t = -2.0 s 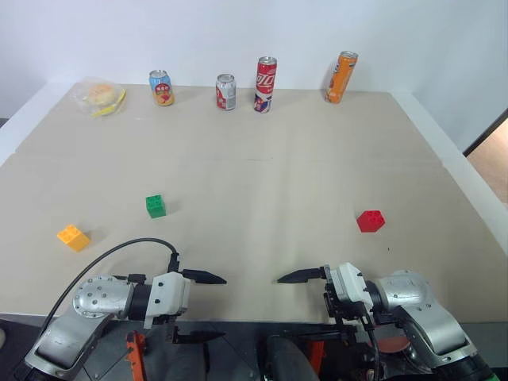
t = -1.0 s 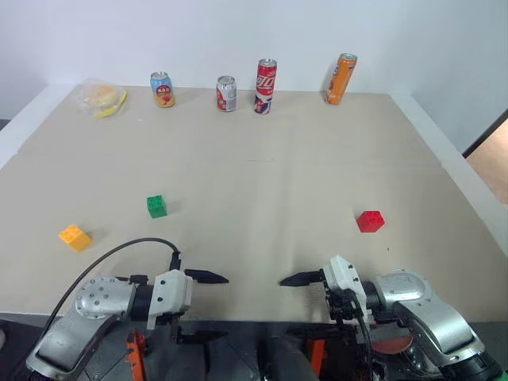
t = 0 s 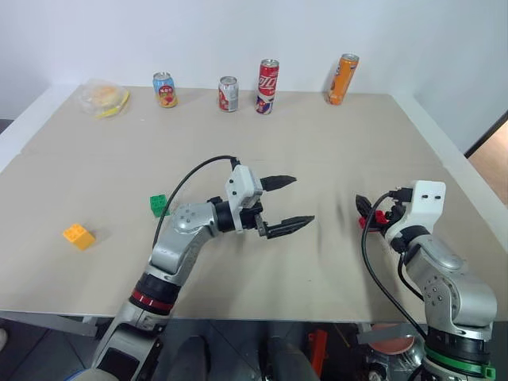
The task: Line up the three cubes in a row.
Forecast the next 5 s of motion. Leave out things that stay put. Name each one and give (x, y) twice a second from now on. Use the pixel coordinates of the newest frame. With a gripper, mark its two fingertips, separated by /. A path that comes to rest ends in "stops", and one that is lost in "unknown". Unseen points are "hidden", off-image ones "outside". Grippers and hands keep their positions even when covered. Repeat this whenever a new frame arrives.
red cube: (373, 221) (374, 221) (367, 205) (284, 243) (279, 247) stops
green cube: (159, 206) (159, 206) (156, 207) (155, 208) (153, 208) (153, 208) (153, 208) hidden hidden (208, 239) (220, 245)
yellow cube: (79, 237) (79, 237) (75, 239) (73, 240) stops
left gripper: (297, 179)/(315, 217) (305, 175)/(325, 213) (294, 175)/(314, 211) (230, 232)/(236, 274) (212, 241)/(217, 283) (205, 214)/(221, 248) (148, 193)/(183, 196) (135, 201)/(175, 197) (168, 215)/(192, 219) (217, 231)/(224, 247) (231, 239)/(232, 257)
right gripper: (391, 193)/(356, 195) (376, 209)/(352, 210) (368, 197)/(348, 198) (264, 239)/(266, 258) (262, 244)/(264, 260) (260, 232)/(267, 270) (242, 187)/(242, 226) (236, 177)/(235, 215) (245, 186)/(246, 224) (260, 202)/(264, 240) (279, 203)/(276, 241)

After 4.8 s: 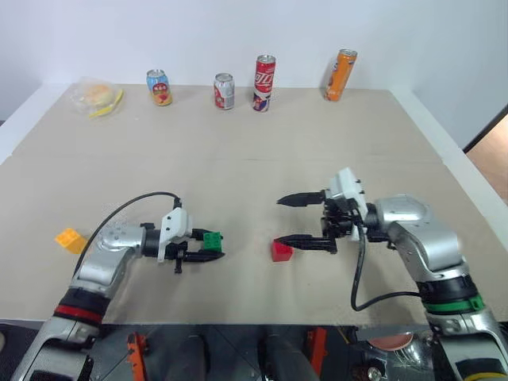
red cube: (281, 250) (279, 249) (279, 249) (277, 249) (274, 248) (273, 248) stops
green cube: (212, 244) (231, 248) (231, 249) (229, 250) (226, 250) (225, 251) stops
yellow cube: (71, 241) (71, 241) (71, 241) (69, 242) (66, 244) (63, 245) (58, 247) (104, 237) (162, 234) (178, 244) (172, 246)
left gripper: (223, 237)/(225, 254) (242, 243)/(242, 260) (244, 233)/(245, 262) (194, 212)/(206, 243) (89, 198)/(116, 221) (56, 220)/(79, 238) (69, 231)/(83, 242) (123, 228)/(129, 240) (181, 229)/(182, 244) (197, 241)/(196, 257) (191, 243)/(190, 259)
right gripper: (276, 202)/(274, 240) (284, 205)/(280, 243) (283, 201)/(279, 238) (266, 192)/(265, 232) (237, 186)/(242, 230) (229, 191)/(235, 236) (229, 193)/(236, 239) (240, 191)/(245, 235) (257, 187)/(257, 229) (266, 186)/(263, 227) (267, 185)/(264, 227)

